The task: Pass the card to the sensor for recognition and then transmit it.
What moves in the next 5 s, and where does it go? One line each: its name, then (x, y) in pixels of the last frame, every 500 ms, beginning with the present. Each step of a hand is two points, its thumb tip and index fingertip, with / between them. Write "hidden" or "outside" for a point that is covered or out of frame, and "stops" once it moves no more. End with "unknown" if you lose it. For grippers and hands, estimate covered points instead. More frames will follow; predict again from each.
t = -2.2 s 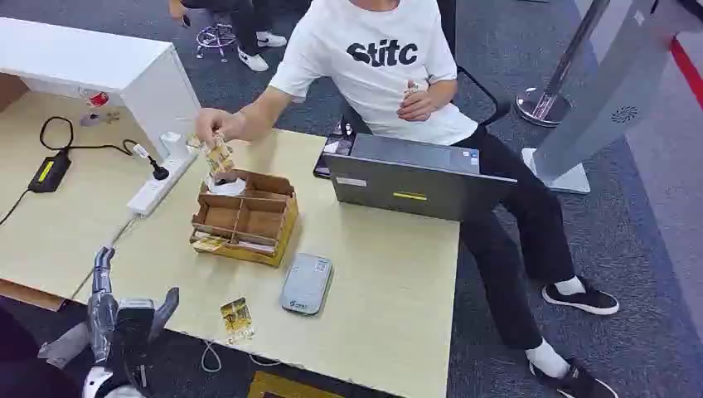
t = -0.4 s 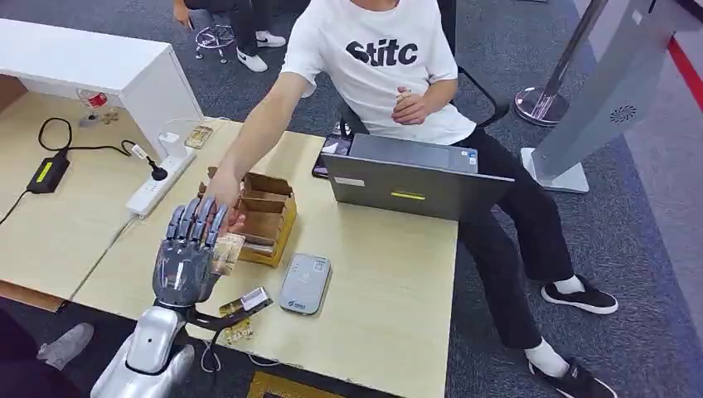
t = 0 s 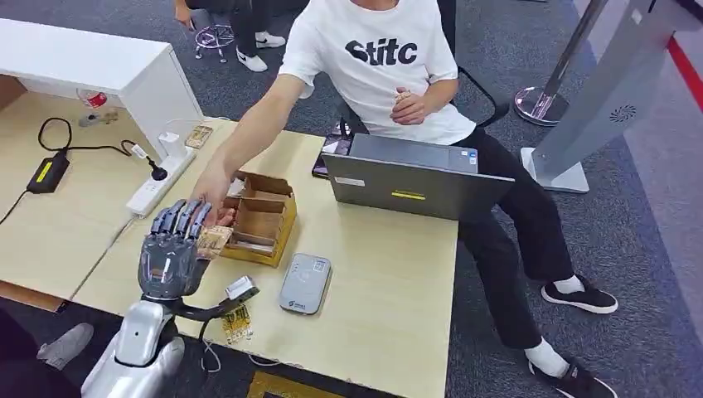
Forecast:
pale yellow printed card: (213, 241) (220, 239) (240, 249) (297, 280) (298, 280) (251, 245) (234, 212) (278, 182) (321, 151) (350, 130) (349, 129)
robot hand: (207, 252)/(209, 204) (215, 244)/(215, 227) (238, 251)/(234, 241) (298, 282)/(300, 271) (298, 283)/(301, 273) (248, 250)/(246, 239) (212, 234)/(207, 218) (206, 250)/(202, 221) (200, 265)/(197, 225) (196, 274)/(194, 225) (199, 267)/(196, 217)
human hand on the left: (230, 215)/(216, 227) (254, 167)/(245, 179) (294, 122)/(291, 137) (324, 171)/(324, 185) (318, 171)/(319, 187) (264, 190)/(258, 205) (241, 196)/(232, 209) (281, 172)/(275, 183) (321, 149)/(318, 156) (347, 133)/(346, 140) (343, 134)/(342, 144)
human hand on the right: (402, 89)/(394, 101) (403, 90)/(394, 101) (404, 91)/(394, 102) (407, 96)/(399, 111) (414, 97)/(408, 110) (460, 69)/(461, 77) (477, 57)/(481, 64) (434, 81)/(434, 90) (392, 104)/(386, 116) (363, 119)/(354, 132) (360, 116)/(350, 130)

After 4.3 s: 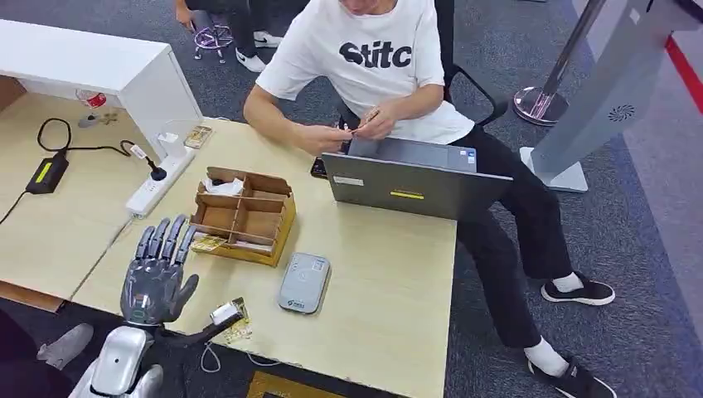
pale yellow printed card: (350, 131) (349, 130) (348, 128) (349, 126) (358, 120) (362, 120) (362, 123) (366, 122) (373, 118) (379, 114) (452, 100)
yellow printed card: (209, 243) (209, 243) (209, 243) (209, 243) (209, 241) (205, 227) (199, 205) (234, 176) (297, 144) (360, 111) (231, 232)
robot hand: (196, 276)/(193, 228) (198, 269)/(195, 219) (200, 262)/(197, 211) (203, 255)/(199, 208) (205, 246)/(203, 224) (202, 231)/(200, 219) (195, 210)/(193, 198) (154, 227)/(147, 220) (90, 268)/(74, 270) (26, 309)/(2, 320) outside
human hand on the left: (348, 133)/(347, 139) (344, 134)/(343, 143) (340, 135)/(339, 147) (330, 140)/(327, 154) (292, 164)/(280, 174) (253, 174)/(237, 183) (213, 175)/(196, 187) (233, 161)/(220, 172) (294, 137)/(287, 146) (355, 112)/(355, 120) (221, 220)/(215, 229)
human hand on the right: (364, 120)/(355, 133) (361, 117)/(351, 131) (358, 114)/(348, 129) (358, 110)/(348, 126) (370, 107)/(361, 118) (372, 109)/(365, 119) (368, 115)/(363, 126) (368, 115)/(362, 127) (370, 111)/(364, 123) (373, 107)/(366, 120) (446, 97)/(432, 109)

